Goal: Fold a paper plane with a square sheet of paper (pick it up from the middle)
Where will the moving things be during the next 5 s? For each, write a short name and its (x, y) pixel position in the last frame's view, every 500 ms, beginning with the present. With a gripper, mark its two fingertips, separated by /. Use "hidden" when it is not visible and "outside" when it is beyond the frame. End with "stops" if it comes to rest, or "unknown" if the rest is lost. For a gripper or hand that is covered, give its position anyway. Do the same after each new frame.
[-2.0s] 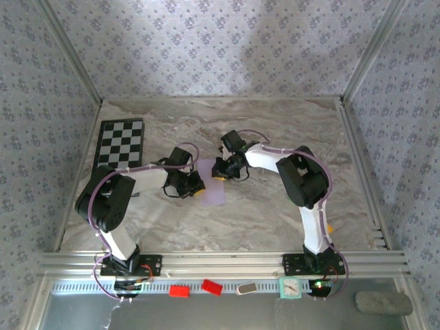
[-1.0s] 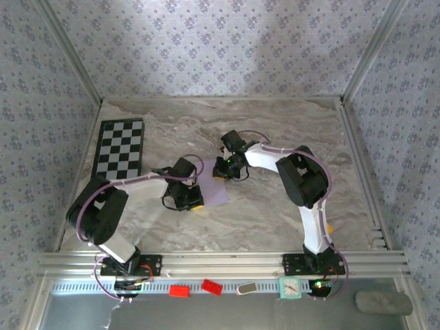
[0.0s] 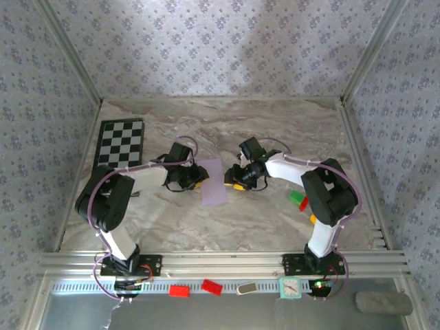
robot's right gripper: (226, 183)/(235, 186) (223, 190)/(232, 193) (222, 192)/(231, 195) (221, 194)/(230, 197) (219, 196)/(227, 199) (222, 194)/(227, 197) (225, 195)/(226, 196) (228, 197)/(229, 197) (223, 191)/(223, 191) (213, 187)/(214, 187) (212, 189)/(213, 189)

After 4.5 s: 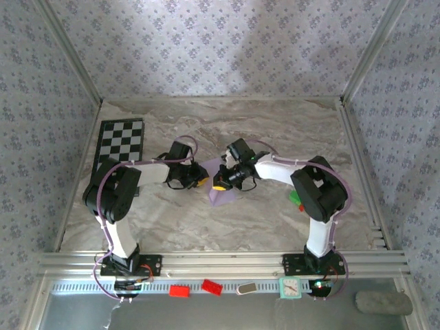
robot's left gripper: (205, 181)/(208, 178) (205, 181)/(208, 179) (205, 181)/(208, 179) (205, 181)/(208, 179) (205, 181)/(208, 179) (205, 181)/(208, 179) (205, 181)/(208, 179) (205, 181)/(208, 179) (193, 169)/(196, 166) (190, 173)/(193, 170) (201, 178)/(202, 177)

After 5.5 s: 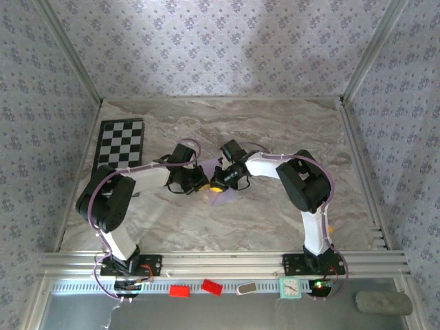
robot's left gripper: (207, 185)/(208, 185) (204, 188)/(204, 188) (203, 188)/(203, 188) (204, 187)/(204, 187) (203, 182)/(204, 181) (211, 193)/(212, 193) (212, 197)/(214, 196) (210, 200)/(210, 200) (207, 202)/(208, 202) (209, 197)/(210, 197) (209, 203)/(209, 203)

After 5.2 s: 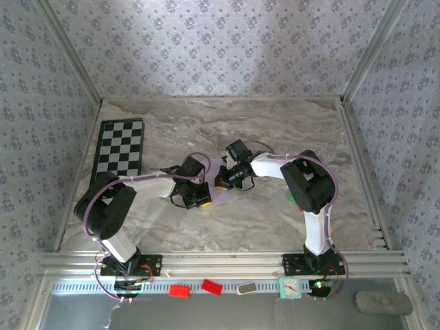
robot's left gripper: (208, 203)/(209, 203) (206, 203)/(207, 202) (208, 200)/(208, 200) (208, 200)/(208, 200) (208, 200)/(208, 200) (208, 200)/(208, 200) (207, 201)/(207, 201) (207, 201)/(207, 201) (207, 200)/(207, 200) (214, 192)/(215, 192) (212, 197)/(212, 197)
robot's right gripper: (217, 187)/(217, 187) (217, 187)/(217, 187) (216, 187)/(217, 187) (216, 184)/(217, 184) (211, 192)/(212, 192) (212, 195)/(212, 195) (221, 180)/(221, 180) (228, 166)/(228, 166) (217, 185)/(217, 185) stops

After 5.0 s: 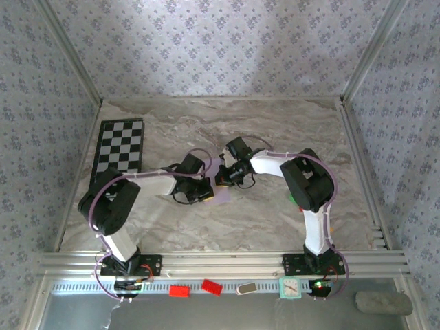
folded purple paper: (214, 181) (213, 182) (213, 181) (213, 181) (213, 180) (213, 180) (213, 179) (213, 179) (213, 179) (211, 162) (207, 147)
robot's left gripper: (212, 198)/(212, 197) (201, 210)/(203, 209) (206, 182)/(209, 181) (206, 180)/(209, 179) (204, 184)/(207, 181) (205, 184)/(207, 181) (205, 184)/(207, 181) (205, 184)/(207, 181) (204, 183)/(207, 181) (186, 168)/(196, 157) (194, 163)/(202, 147)
robot's right gripper: (217, 185)/(217, 185) (217, 185)/(217, 185) (218, 171)/(222, 173) (221, 176)/(228, 180) (218, 180)/(226, 185) (216, 182)/(223, 186) (215, 182)/(220, 185) (215, 181)/(218, 184) (215, 181)/(217, 182) (216, 165)/(216, 165) (210, 147)/(211, 147)

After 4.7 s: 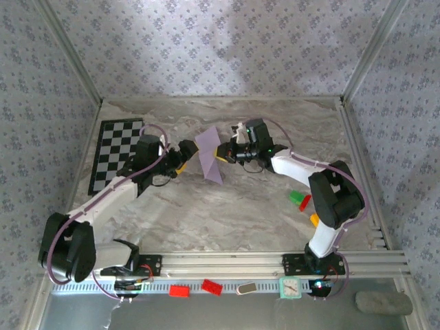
folded purple paper: (210, 154) (205, 145) (204, 143) (199, 150) (191, 161) (182, 171) (182, 171) (182, 171) (195, 176) (223, 184) (223, 184)
robot's left gripper: (186, 164)/(198, 149) (198, 158)/(203, 145) (201, 151)/(202, 148) (189, 154)/(190, 153) (179, 162)/(180, 162) (196, 172)/(207, 171) (161, 172)/(179, 161) (145, 179)/(164, 163) (152, 179)/(170, 164) (174, 185)/(192, 173) (195, 193)/(209, 183)
robot's right gripper: (214, 154)/(214, 154) (209, 144)/(209, 144) (210, 141)/(211, 141) (233, 139)/(241, 146) (252, 144)/(265, 149) (262, 146)/(275, 153) (214, 161)/(226, 163) (181, 173)/(190, 174) (196, 183)/(206, 183) (224, 184)/(235, 183) (223, 180)/(232, 182)

